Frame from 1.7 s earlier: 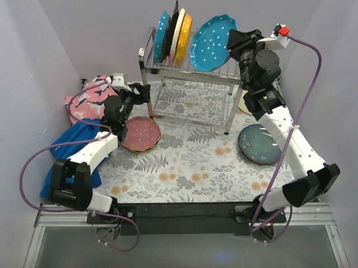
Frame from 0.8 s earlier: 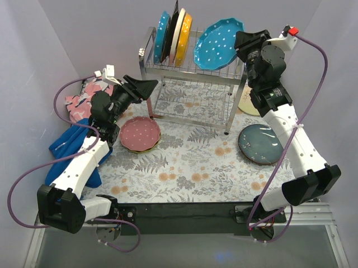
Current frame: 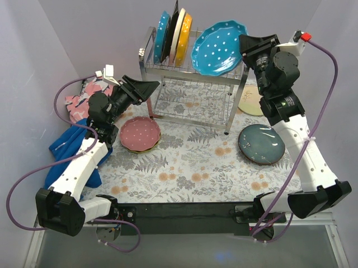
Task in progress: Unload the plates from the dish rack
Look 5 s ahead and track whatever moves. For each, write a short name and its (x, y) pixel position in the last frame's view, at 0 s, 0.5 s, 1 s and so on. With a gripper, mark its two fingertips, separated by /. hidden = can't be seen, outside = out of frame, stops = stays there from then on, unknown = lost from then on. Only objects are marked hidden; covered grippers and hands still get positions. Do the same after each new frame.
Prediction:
blue polka-dot plate: (219, 48) (208, 94) (190, 130) (169, 137) (148, 127) (144, 129) (145, 132) (145, 133) (145, 133) (145, 133) (141, 133)
robot's left gripper: (153, 84)/(158, 81) (140, 86)/(148, 82) (130, 91)/(142, 89) (119, 98)/(132, 96) (108, 105)/(122, 105) (104, 107)/(117, 106) (108, 109)/(121, 108) (111, 110)/(124, 109) stops
robot's right gripper: (241, 35)/(244, 39) (224, 80)/(225, 83) (207, 115)/(208, 117) (176, 129)/(179, 131) (160, 115)/(162, 116) (157, 118)/(160, 119) (157, 123)/(162, 126) (162, 123)/(165, 124) (160, 121)/(166, 123) (164, 128)/(167, 129) (160, 129)/(160, 129)

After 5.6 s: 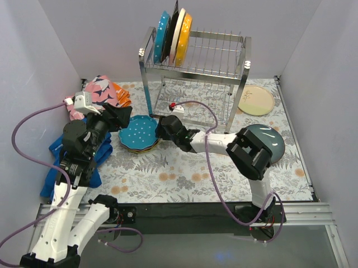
yellow polka-dot plate: (183, 40) (183, 40) (183, 40) (183, 39) (183, 39) (184, 39) (185, 39) (186, 39) (189, 38) (190, 37) (193, 37)
robot's left gripper: (118, 108)/(131, 106) (128, 88)/(140, 84) (134, 92)/(145, 89) (138, 91)/(149, 89) (141, 88)/(152, 88) (145, 89)/(155, 90) (148, 88)/(153, 89) stops
robot's right gripper: (156, 130)/(165, 131) (158, 80)/(174, 79) (185, 40)/(199, 42) (179, 46)/(192, 46) (176, 49)/(188, 49) (175, 50)/(188, 51) (176, 50)/(188, 50) (179, 50)/(184, 50) (181, 48)/(187, 49) (183, 46)/(189, 47) (186, 46)/(192, 48)

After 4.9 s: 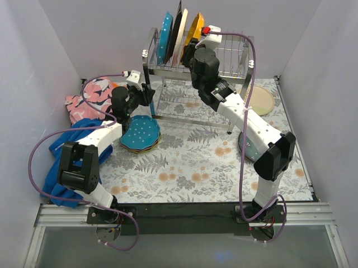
yellow polka-dot plate: (192, 38) (199, 34) (203, 38) (212, 40) (224, 40) (221, 42) (219, 55) (217, 69) (215, 88) (185, 115) (155, 142)
robot's left gripper: (150, 89)/(154, 90) (151, 90)/(155, 91) (151, 90)/(155, 91) (151, 90)/(155, 91) (151, 90)/(155, 91) (151, 90)/(155, 91) (142, 88)/(156, 90) (138, 90)/(152, 91) (123, 89)/(140, 87) (122, 99)/(138, 97) (110, 106)/(128, 103)
robot's right gripper: (186, 46)/(192, 48) (198, 34)/(204, 36) (211, 27)/(216, 30) (227, 32)/(230, 36) (242, 34)/(244, 38) (238, 35)/(240, 38) (237, 34)/(238, 38) (242, 36)/(243, 39) (231, 80)/(232, 82) (188, 126)/(190, 128) (163, 134)/(166, 135)

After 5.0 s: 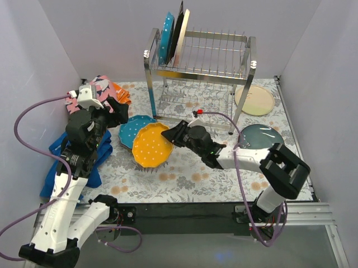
yellow polka-dot plate: (153, 145) (139, 127) (141, 129) stops
robot's left gripper: (109, 106)/(127, 104) (105, 108)/(122, 105) (105, 108)/(123, 104) (106, 108)/(124, 104) (107, 108)/(124, 104) (107, 108)/(124, 104) (129, 110)/(143, 107) (138, 101)/(150, 98) (141, 99)/(153, 97) (145, 101)/(156, 100) (152, 99)/(156, 99)
robot's right gripper: (162, 132)/(165, 133) (150, 116)/(152, 118) (153, 120)/(157, 123) (159, 116)/(164, 118) (159, 127)/(163, 127) (158, 128)/(160, 128) (167, 108)/(176, 106) (177, 49)/(189, 50) (176, 48)/(187, 48) (177, 47)/(186, 47) (177, 46)/(183, 47)

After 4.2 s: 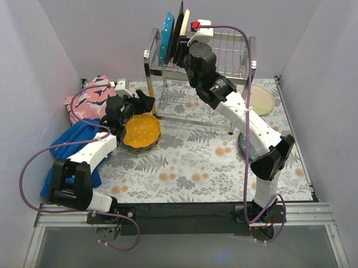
cream and pink plate: (181, 37) (181, 37) (182, 37) (182, 37) (183, 37) (184, 37) (185, 36) (185, 34) (186, 33) (188, 34) (189, 34)
robot's left gripper: (142, 99)/(154, 98) (148, 100)/(157, 100) (152, 99)/(156, 99) (152, 99)/(156, 99) stops
robot's right gripper: (177, 47)/(187, 48) (176, 47)/(185, 47) (178, 46)/(184, 47) (179, 46)/(181, 47) (179, 46)/(182, 46) (179, 46)/(183, 46) (180, 45)/(183, 45) (182, 39)/(185, 39) (183, 35)/(186, 35) (187, 32)/(190, 32) (188, 32)/(191, 32)

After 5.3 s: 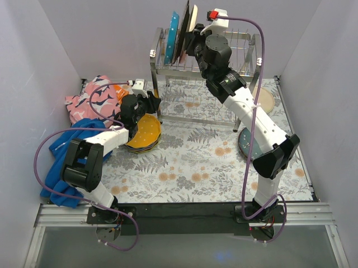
cream and pink plate: (189, 33) (192, 35) (191, 36) (191, 36) (190, 34) (189, 33) (189, 32) (197, 30) (205, 31) (229, 32) (233, 36)
robot's right gripper: (188, 33)/(192, 34) (188, 38)/(193, 39) (184, 44)/(191, 46) (187, 44)/(189, 45) (185, 42)/(188, 43) (185, 38)/(188, 39) (187, 36)/(190, 37) (205, 16)/(207, 16) (218, 20)/(220, 21) (246, 23)/(247, 24) (253, 27)/(254, 28)

